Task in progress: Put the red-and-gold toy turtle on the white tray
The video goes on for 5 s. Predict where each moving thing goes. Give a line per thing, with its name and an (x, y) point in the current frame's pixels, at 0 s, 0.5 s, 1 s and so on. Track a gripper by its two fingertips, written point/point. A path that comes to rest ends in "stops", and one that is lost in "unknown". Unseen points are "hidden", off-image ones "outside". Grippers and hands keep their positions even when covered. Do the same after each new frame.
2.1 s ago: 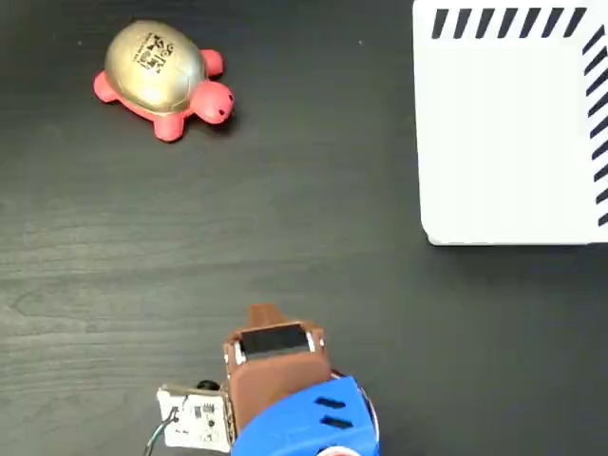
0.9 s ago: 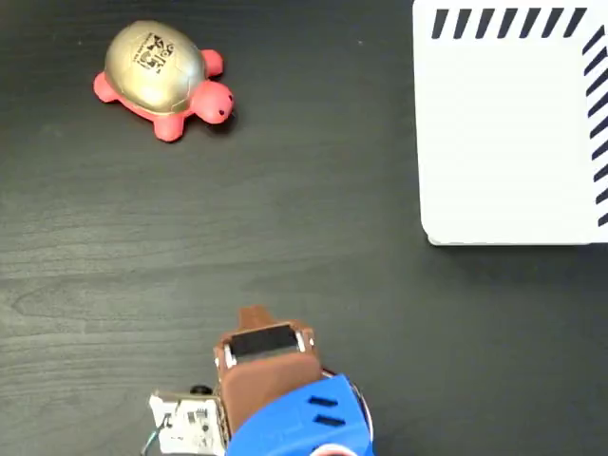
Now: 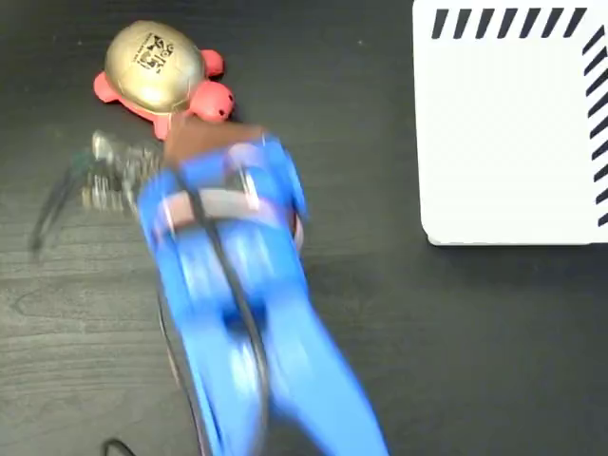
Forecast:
red-and-gold toy turtle: (161, 79) (161, 79) (161, 79) (161, 79) (161, 79) (161, 79) (161, 79) (161, 77) (159, 79) (161, 79) (221, 59)
brown robot gripper: (198, 154)/(201, 144) (166, 122)/(185, 99) (146, 108)/(183, 68) (127, 94)/(181, 36) (118, 99)/(189, 27) (107, 106)/(193, 25) (112, 107)/(195, 27) (114, 106)/(186, 31) (114, 105)/(180, 35) (118, 102)/(179, 37) (177, 80)/(241, 20)

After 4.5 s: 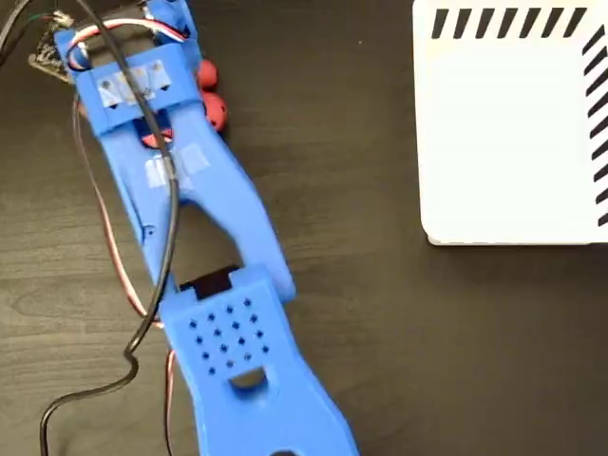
red-and-gold toy turtle: (157, 81) (217, 60) (277, 40) (369, 63) (460, 86) (521, 100) (522, 96) (521, 94) (516, 98) (511, 102) (509, 104)
brown robot gripper: (114, 104)/(175, 38) (173, 82)/(237, 21) (233, 60)/(299, 5) (328, 82)/(394, 28) (424, 103)/(489, 50) (488, 119)/(553, 63) (489, 122)/(558, 56) (490, 124)/(561, 50) outside outside (264, 106)/(266, 97)

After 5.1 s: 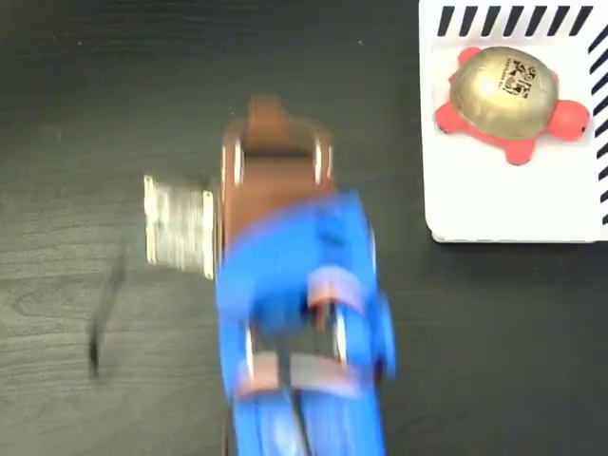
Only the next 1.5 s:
brown robot gripper: (264, 106)/(266, 97) (269, 272)/(270, 264) (271, 299)/(272, 291) (273, 310)/(274, 302)

